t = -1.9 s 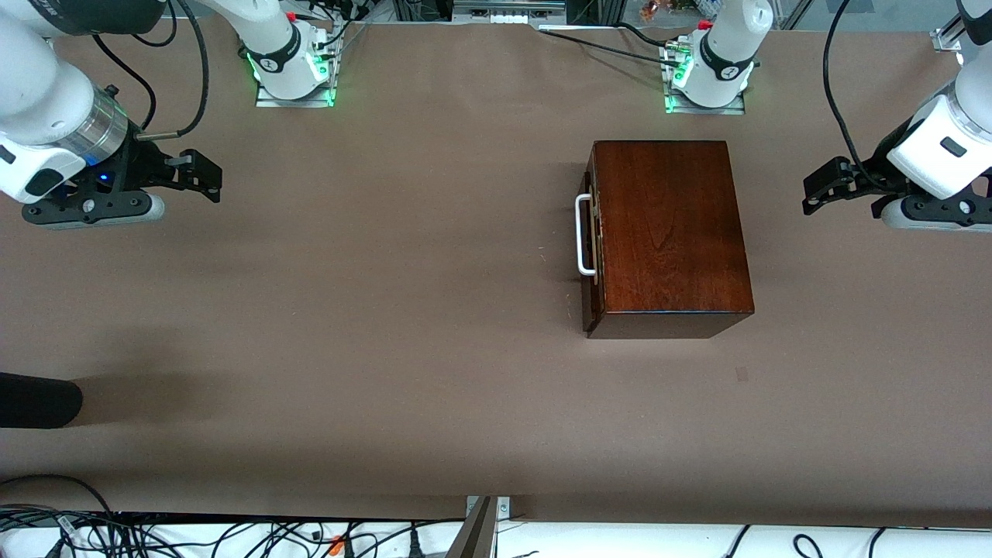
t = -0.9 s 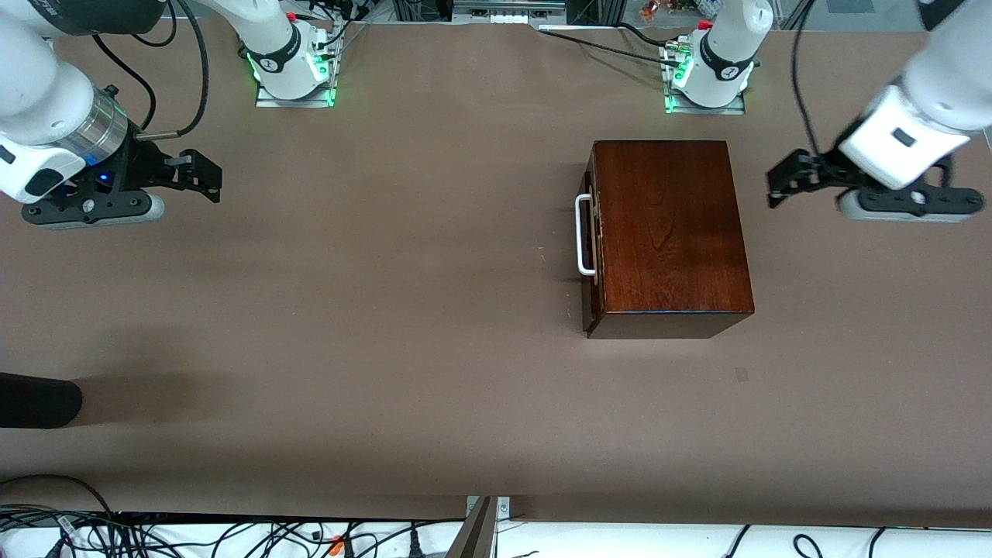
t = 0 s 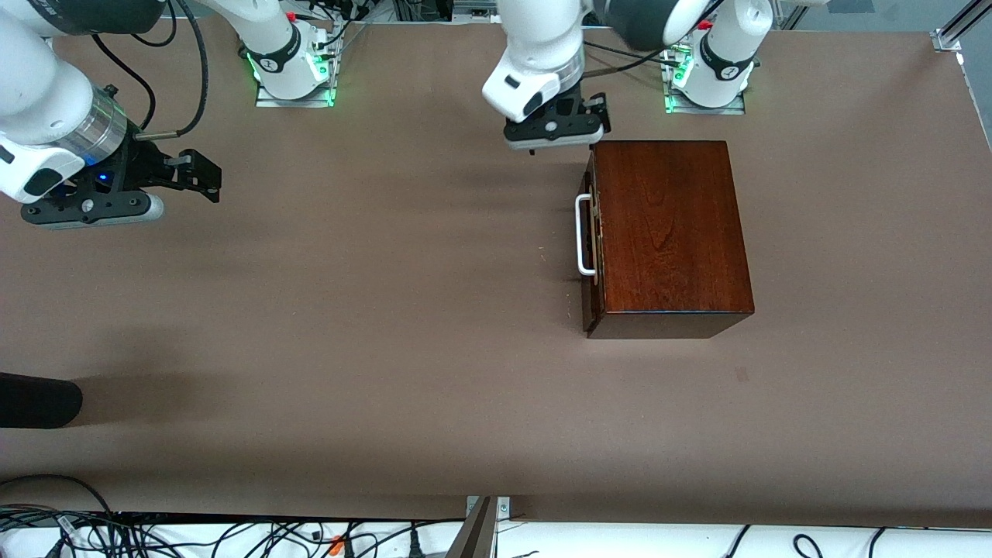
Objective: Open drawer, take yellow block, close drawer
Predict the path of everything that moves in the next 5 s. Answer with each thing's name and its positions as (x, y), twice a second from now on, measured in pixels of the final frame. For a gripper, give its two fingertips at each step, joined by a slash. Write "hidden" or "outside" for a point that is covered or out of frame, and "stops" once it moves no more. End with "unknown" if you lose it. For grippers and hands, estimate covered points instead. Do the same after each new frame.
wooden drawer with white handle: (659, 240) (659, 240) (659, 240) (659, 240) (659, 240) (659, 240) (646, 240) (635, 240) (608, 240) (592, 240) (591, 240)
yellow block: hidden hidden hidden hidden hidden hidden (605, 217) (597, 217) (571, 217) (554, 218) (552, 219)
robot's left gripper: (535, 149)/(589, 145) (540, 195)/(588, 190) (538, 218)/(582, 215) (538, 227)/(580, 226) (540, 230)/(581, 228) (539, 232)/(580, 230) (533, 233)/(575, 231) (512, 233)/(554, 231) (489, 234)/(530, 232) (470, 234)/(512, 233) (469, 235)/(511, 234)

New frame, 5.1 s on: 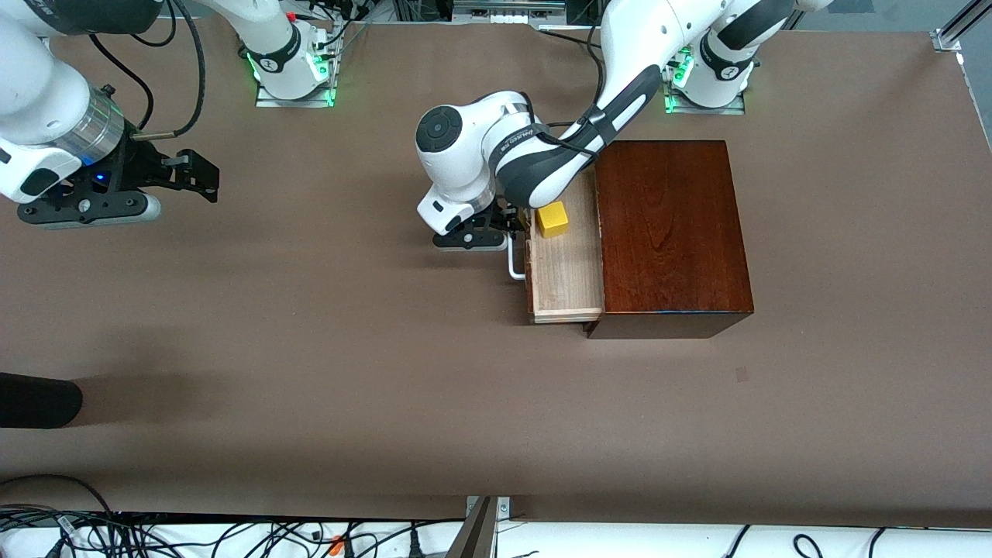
robot's left gripper: (469, 235)/(511, 234) (462, 244)/(507, 242) (516, 236)/(568, 236) (670, 237)/(728, 234) (769, 235)/(829, 234) (809, 209)/(873, 209) (809, 203)/(872, 209) stops
robot's right gripper: (148, 203)/(212, 198) (150, 203)/(213, 197) (153, 202)/(217, 196) (209, 197)/(267, 184) (300, 214)/(351, 192) (438, 226)/(469, 187) (524, 216)/(537, 179) (544, 214)/(548, 176) (554, 229)/(550, 192) (554, 233)/(552, 197) (552, 237)/(549, 202)

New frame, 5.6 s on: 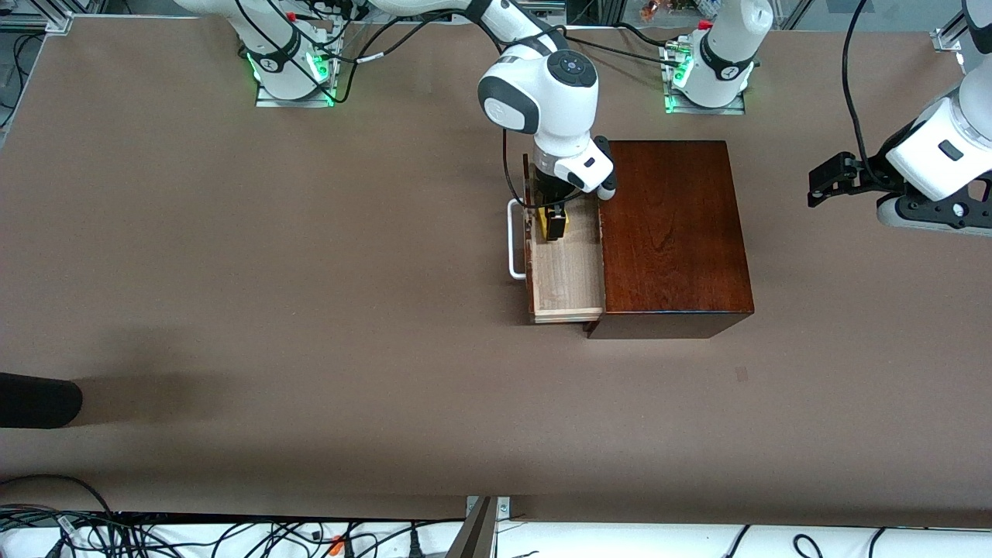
yellow block: (552, 219) (550, 215) (545, 213) (437, 236) (326, 274) (222, 287) (236, 284) (265, 272) (294, 260) (301, 267) (302, 268)
robot's left gripper: (812, 200)/(876, 207) (811, 201)/(875, 208) (810, 203)/(874, 210) (806, 229)/(870, 236) (688, 223)/(744, 244) (529, 200)/(566, 236) (483, 179)/(485, 223) (507, 195)/(501, 236) (511, 200)/(506, 241) (519, 203)/(516, 244) (525, 203)/(525, 243)
robot's right gripper: (552, 238)/(548, 205) (553, 234)/(550, 213) (546, 224)/(547, 200) (464, 234)/(475, 205) (295, 287)/(318, 262) (202, 291)/(228, 275) (214, 282)/(241, 272) (256, 250)/(283, 246) (281, 257)/(305, 255) (289, 266)/(312, 264) (262, 281)/(303, 277)

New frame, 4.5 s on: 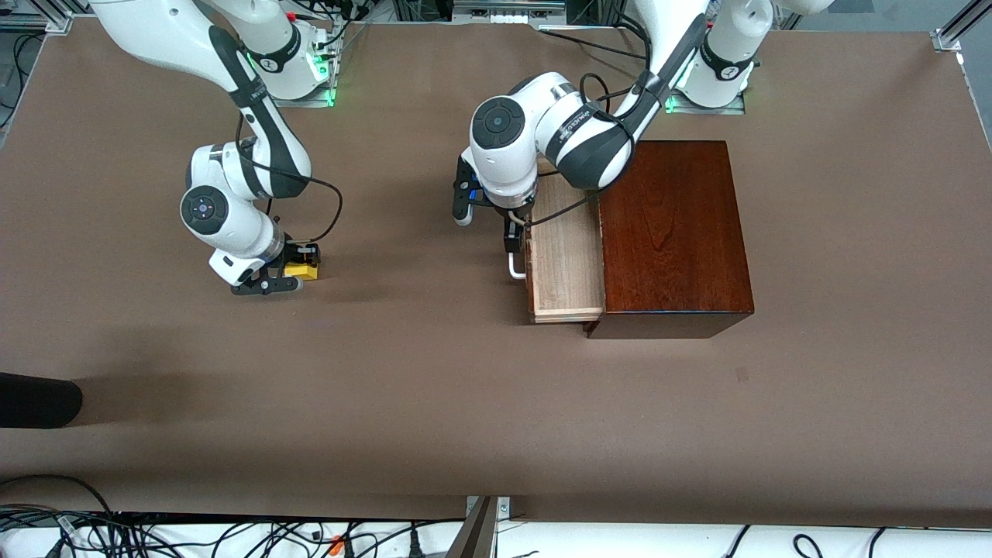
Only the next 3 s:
wooden drawer with white handle: (591, 240) (593, 240) (627, 240) (658, 240) stops
robot's left gripper: (519, 203)/(516, 244) (523, 203)/(523, 243) (556, 206)/(559, 247) (588, 210)/(594, 252) (545, 198)/(573, 236) (607, 185)/(658, 217) (750, 178)/(817, 192)
robot's right gripper: (288, 266)/(312, 264) (267, 279)/(307, 275) (208, 240)/(258, 236) (145, 185)/(205, 180) (137, 182)/(198, 178) (136, 184)/(197, 180) (135, 190)/(197, 186)

